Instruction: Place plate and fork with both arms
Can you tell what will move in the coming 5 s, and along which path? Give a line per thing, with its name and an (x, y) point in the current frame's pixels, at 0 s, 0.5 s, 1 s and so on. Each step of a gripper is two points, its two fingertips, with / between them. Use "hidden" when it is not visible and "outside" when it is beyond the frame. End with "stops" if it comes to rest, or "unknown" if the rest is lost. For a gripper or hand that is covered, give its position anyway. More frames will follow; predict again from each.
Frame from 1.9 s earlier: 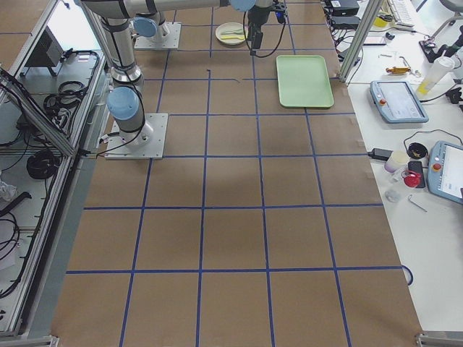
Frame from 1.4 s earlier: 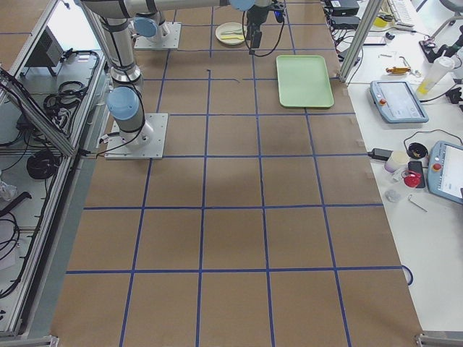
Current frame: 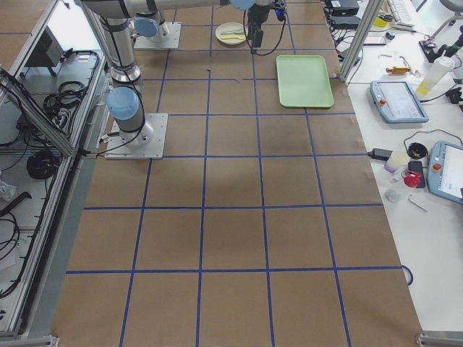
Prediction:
robot's left gripper: outside/(249, 1) outside/(249, 3) outside outside/(249, 0) (242, 2)/(243, 10) (238, 13)/(239, 19) (234, 19)/(234, 25) (232, 21)/(232, 27) (231, 24)/(231, 28) (232, 26)/(232, 27) (237, 21)/(237, 22)
robot's right gripper: (250, 40)/(253, 54) (249, 41)/(252, 54) (249, 44)/(252, 57) (249, 46)/(252, 59) (249, 47)/(251, 60) (248, 48)/(251, 61) stops

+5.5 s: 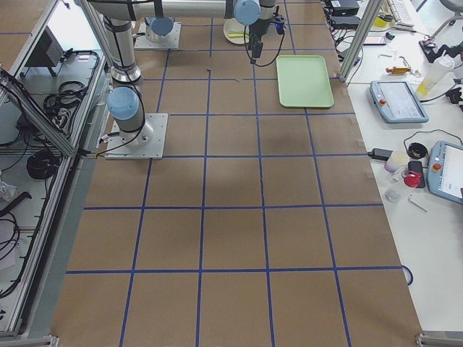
cream round plate: (239, 31) (244, 29) (254, 30) (272, 36) (286, 45) (296, 58) (303, 69) (301, 73) stops
yellow plastic fork: (241, 35) (245, 35) (255, 36) (272, 42) (287, 51) (297, 64) (303, 75) (302, 79) (302, 82) stops
pale green spoon: (239, 32) (244, 31) (253, 32) (270, 38) (284, 47) (294, 60) (301, 72) (299, 76) stops
robot's left gripper: (240, 18)/(240, 18) (242, 19)/(242, 19) (249, 18)/(249, 18) (262, 26)/(262, 26) (280, 39)/(280, 39) (293, 51)/(293, 51) (296, 59)/(296, 60) (295, 63)/(295, 64) (295, 63)/(296, 64) (290, 38)/(292, 43) (277, 21)/(279, 28)
robot's right gripper: (250, 50)/(252, 63) (250, 50)/(253, 63) (250, 52)/(253, 64) (250, 52)/(253, 64) (250, 51)/(253, 64) (250, 51)/(252, 64) (249, 51)/(252, 64) (249, 51)/(252, 64) (250, 51)/(253, 64) (259, 51)/(262, 64) (276, 62)/(279, 74)

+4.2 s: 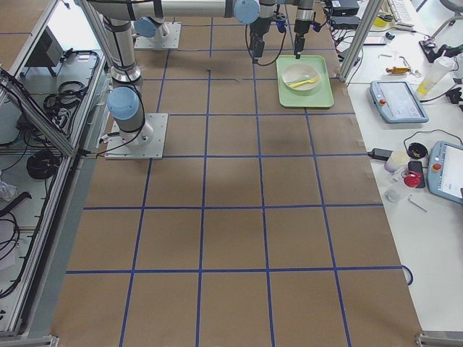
robot's left gripper: (295, 55)/(297, 59) (283, 27)/(286, 33) (276, 20)/(277, 27) (274, 23)/(275, 31) (272, 16)/(273, 24) (265, 3)/(265, 11) stops
robot's right gripper: (252, 51)/(254, 63) (268, 56)/(271, 69) (282, 65)/(286, 78) (292, 69)/(297, 79) (296, 72)/(300, 79) (299, 73)/(301, 80) (302, 76)/(305, 82) (301, 79)/(303, 84) (299, 80)/(301, 85) stops

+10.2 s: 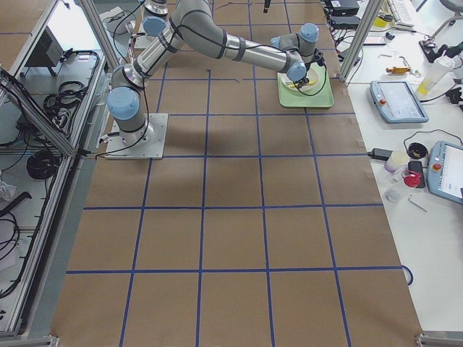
yellow plastic fork: (302, 85) (302, 85) (304, 84) (306, 83) (305, 86) (302, 92) (301, 98) stops
robot's left gripper: (265, 4)/(265, 13) (265, 4)/(265, 13) (265, 5)/(264, 13) (265, 5)/(264, 13) (265, 5)/(264, 13) (264, 5)/(263, 14) (263, 6)/(262, 15) (263, 7)/(262, 15) outside/(262, 7) outside/(257, 1) outside
robot's right gripper: (297, 83)/(299, 88) (296, 83)/(298, 88) (295, 83)/(295, 84) (298, 79)/(298, 80) (299, 88)/(300, 90) (296, 91)/(296, 93) (294, 95)/(294, 100) (295, 86)/(297, 101) (286, 78)/(289, 92) (273, 60)/(275, 74) (265, 60)/(268, 74)

